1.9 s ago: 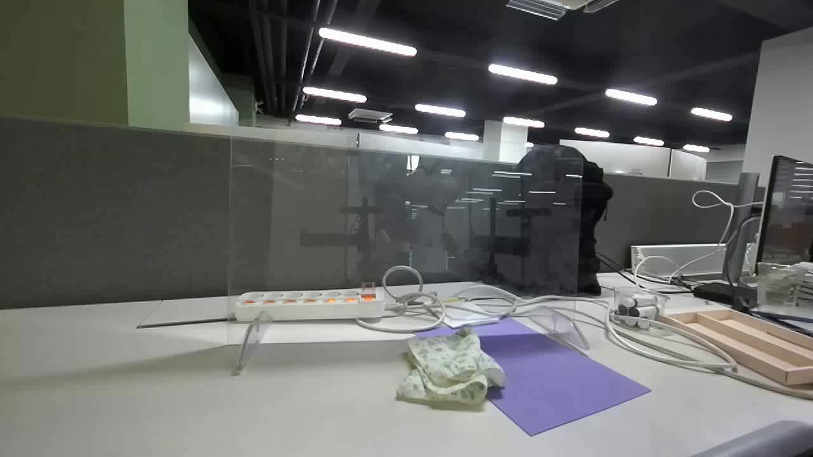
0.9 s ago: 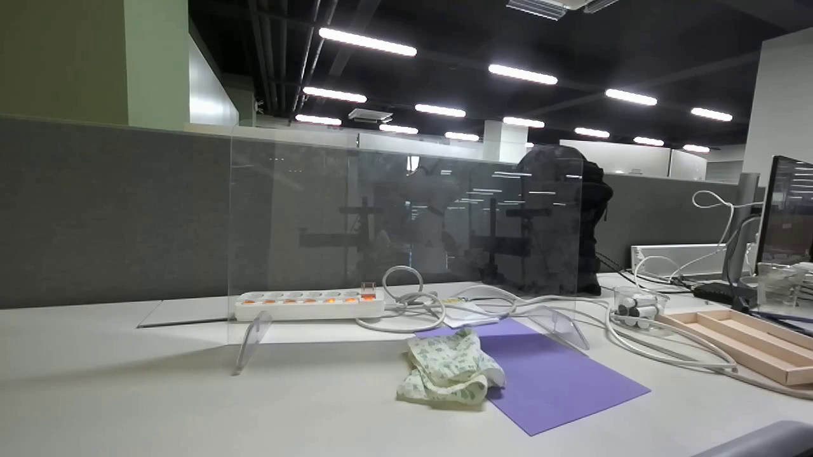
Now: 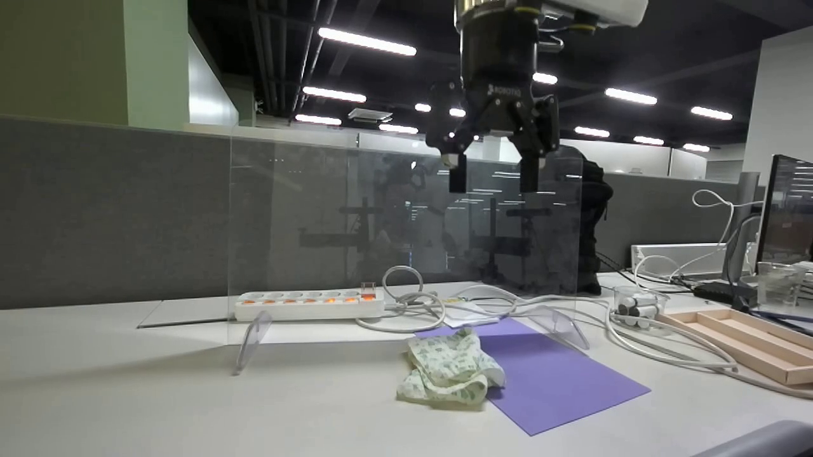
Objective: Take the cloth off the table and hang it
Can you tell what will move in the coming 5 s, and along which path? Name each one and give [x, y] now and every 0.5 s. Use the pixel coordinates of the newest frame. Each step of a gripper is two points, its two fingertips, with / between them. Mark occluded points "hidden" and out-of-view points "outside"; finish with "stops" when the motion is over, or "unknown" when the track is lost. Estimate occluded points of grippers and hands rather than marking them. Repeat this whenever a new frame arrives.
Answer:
pale green patterned cloth: [450, 369] [450, 369] [450, 369] [450, 369] [450, 369] [450, 369] [450, 369] [450, 369] [449, 370] [448, 370] [456, 350]
black two-finger gripper: [457, 192]/[528, 192] [465, 206]/[534, 201] [472, 233]/[539, 225] [475, 278]/[543, 272] [479, 323]/[548, 318] [471, 344]/[539, 340] [460, 356]/[525, 353] [449, 368]/[511, 366] [465, 378]/[501, 378] [477, 381]/[490, 382] [471, 334]/[478, 334]

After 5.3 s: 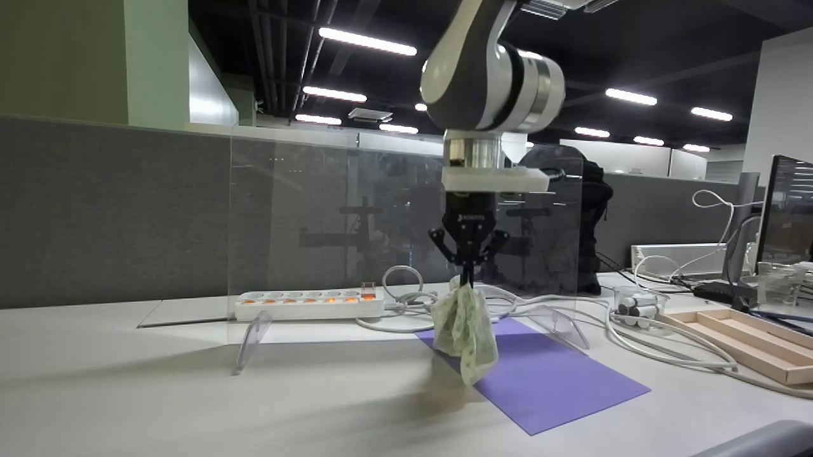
pale green patterned cloth: [465, 330] [452, 240] [452, 235] [430, 212] [413, 166] [402, 114] [403, 110] [409, 129] [402, 134] [392, 135] [381, 137]
black two-finger gripper: [462, 289]/[470, 289] [460, 198]/[467, 198] [455, 193]/[461, 193] [427, 175]/[434, 176] [410, 127]/[416, 128] [402, 76]/[408, 78] [407, 73]/[412, 74] [416, 93]/[421, 94] [410, 98]/[415, 100] [401, 101]/[406, 102] [391, 103]/[396, 105]

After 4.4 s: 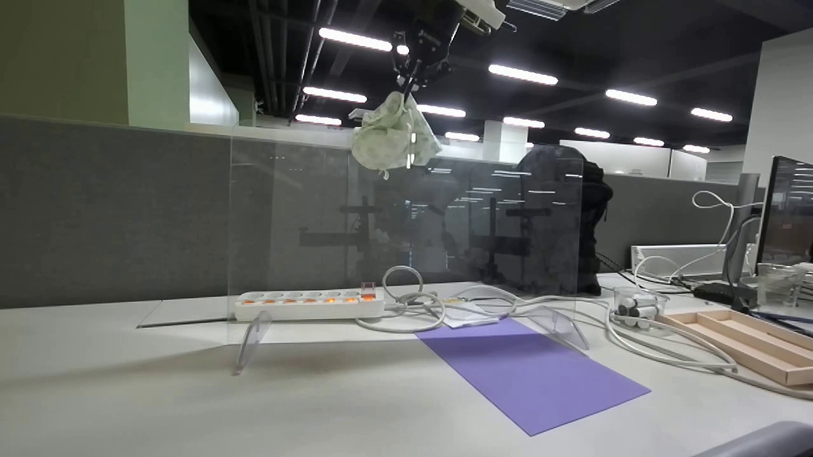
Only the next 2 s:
pale green patterned cloth: [394, 135] [383, 136] [372, 138] [370, 144] [369, 158]
black two-finger gripper: [403, 100]/[408, 102] [393, 103]/[398, 105] [382, 105]/[388, 108] [378, 99]/[403, 110] [372, 89]/[421, 109]

